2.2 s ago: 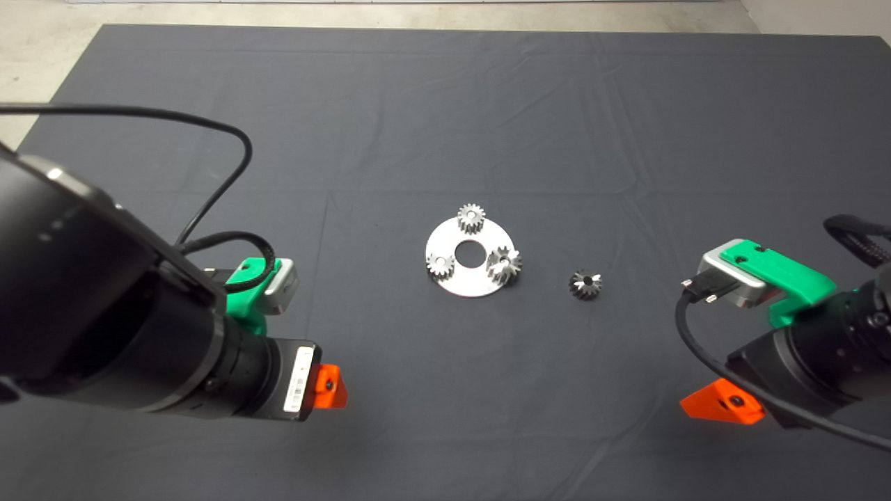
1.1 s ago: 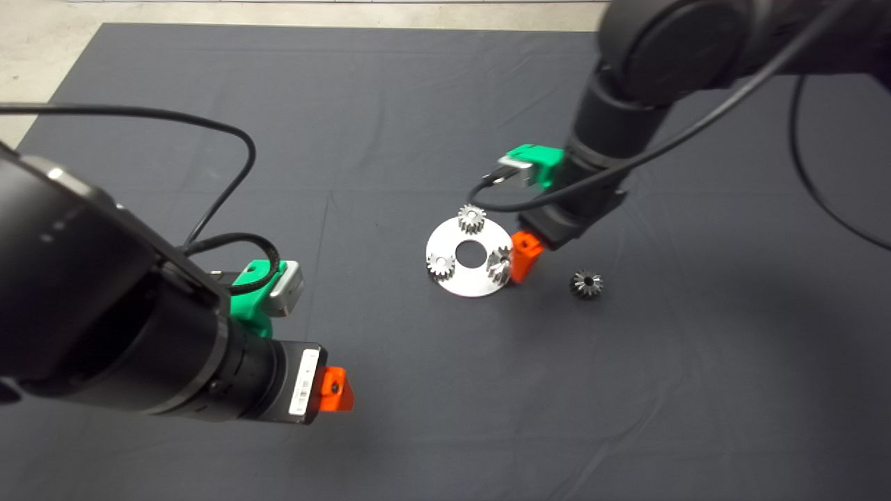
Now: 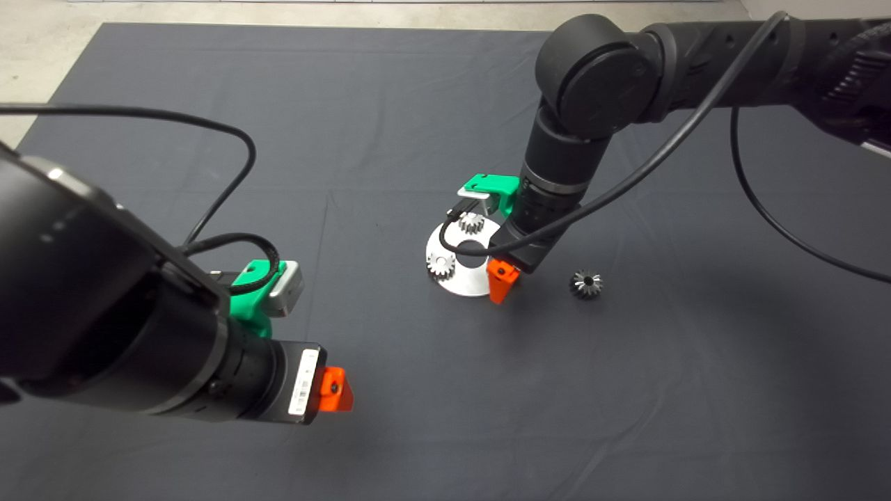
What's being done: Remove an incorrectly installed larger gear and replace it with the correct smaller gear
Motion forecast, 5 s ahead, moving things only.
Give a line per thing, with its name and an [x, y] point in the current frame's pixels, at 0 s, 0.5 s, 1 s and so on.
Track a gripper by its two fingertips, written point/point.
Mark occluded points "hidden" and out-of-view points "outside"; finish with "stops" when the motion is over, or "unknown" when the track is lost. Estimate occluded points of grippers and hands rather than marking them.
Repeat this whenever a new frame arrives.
robot's right gripper: [501, 295]/[539, 250] [509, 276]/[543, 230] [507, 282]/[537, 235] [505, 292]/[533, 245] [499, 304]/[526, 254] [495, 298]/[522, 250] [491, 282]/[521, 238] [487, 283]/[516, 239] stops

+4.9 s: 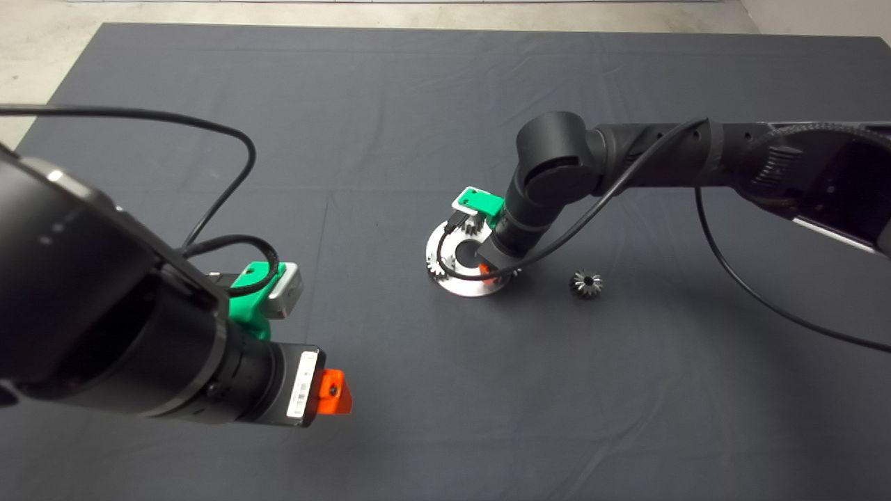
robot's right gripper: [488, 278]/[516, 244] [488, 277]/[515, 246] [488, 279]/[516, 248] [488, 282]/[516, 252] [490, 282]/[515, 256] [493, 280]/[514, 258] stops

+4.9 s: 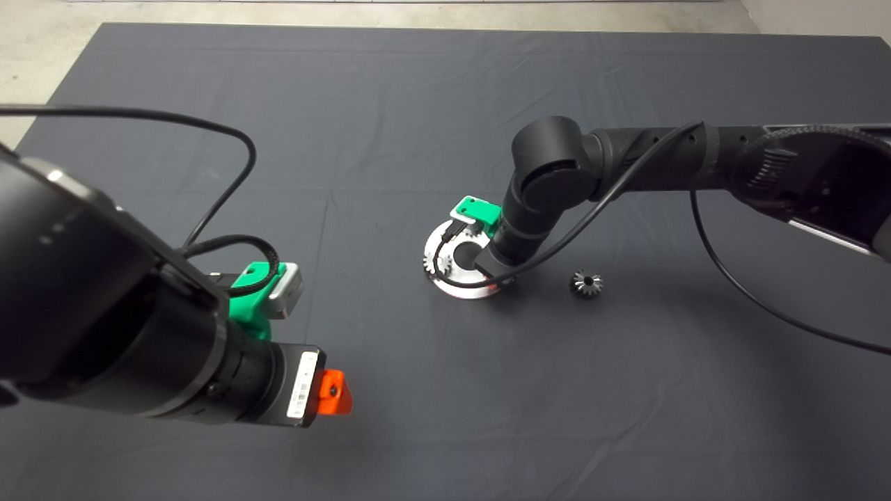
large metal bevel gear: [501, 269] [502, 264] [496, 250] [516, 239] [546, 224] [572, 212] [588, 207] [591, 210] [586, 212] [579, 213] [575, 213]
robot's right gripper: [493, 283]/[509, 264] [494, 271]/[510, 251] [489, 257]/[506, 237] [510, 249]/[528, 230] [541, 229]/[561, 215] [563, 216]/[584, 204] [579, 212]/[601, 201] [580, 213]/[603, 203] [585, 217]/[608, 209] [563, 212]/[586, 205] [564, 212]/[586, 205]

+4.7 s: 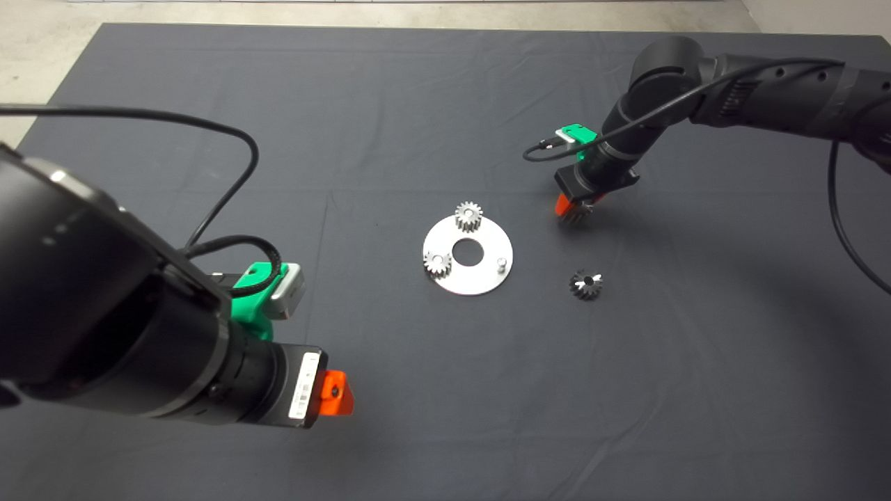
robot's right gripper: [564, 212]/[586, 205] [564, 212]/[586, 205] [563, 213]/[586, 206] [562, 208]/[587, 200] [564, 200]/[595, 188] [568, 183]/[608, 162] [570, 202]/[614, 176] [588, 253]/[632, 218] [594, 272]/[637, 236] [593, 291]/[634, 254] [592, 299]/[633, 262]

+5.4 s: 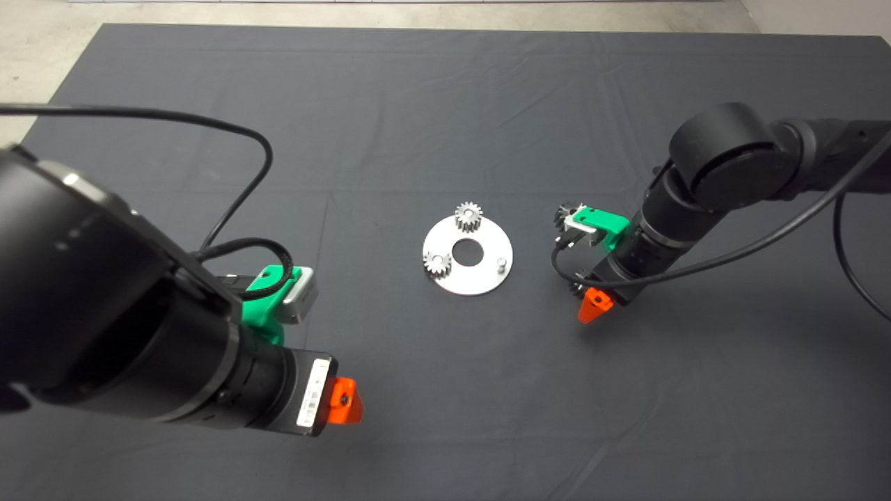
robot's right gripper: [588, 318]/[627, 281] [584, 316]/[623, 279] [573, 302]/[611, 264] [573, 296]/[612, 260] [573, 294]/[613, 258] [572, 305]/[611, 269] [572, 307]/[610, 272] [573, 300]/[609, 267] [574, 300]/[607, 270] stops

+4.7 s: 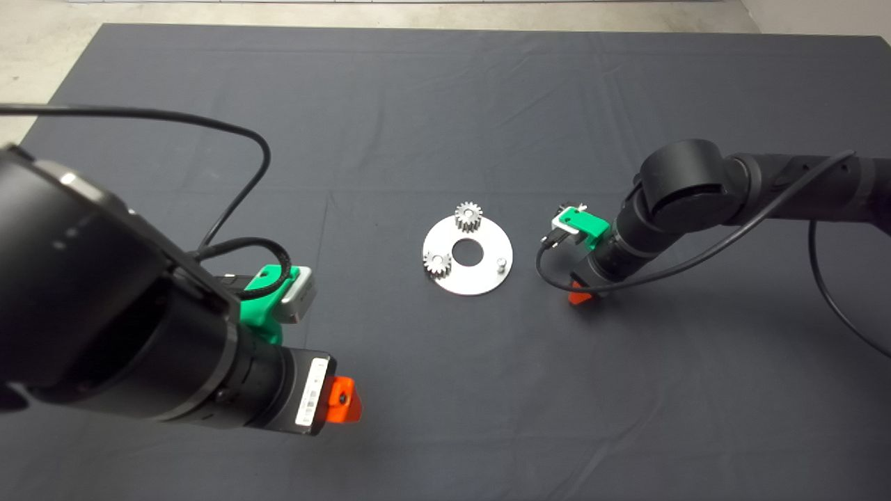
small metal bevel gear: hidden [586, 284] [586, 284] [586, 284] [586, 284] [586, 284] [581, 270] [538, 233] [503, 217] [490, 224] [488, 235]
robot's right gripper: [577, 298]/[604, 273] [578, 297]/[602, 275] [580, 296]/[601, 277] [582, 294]/[599, 279] [582, 294]/[598, 279] [583, 293]/[598, 280] [574, 274]/[588, 260] [538, 224]/[555, 210] [494, 221]/[511, 207] [486, 224]/[503, 211] [482, 246]/[499, 232]

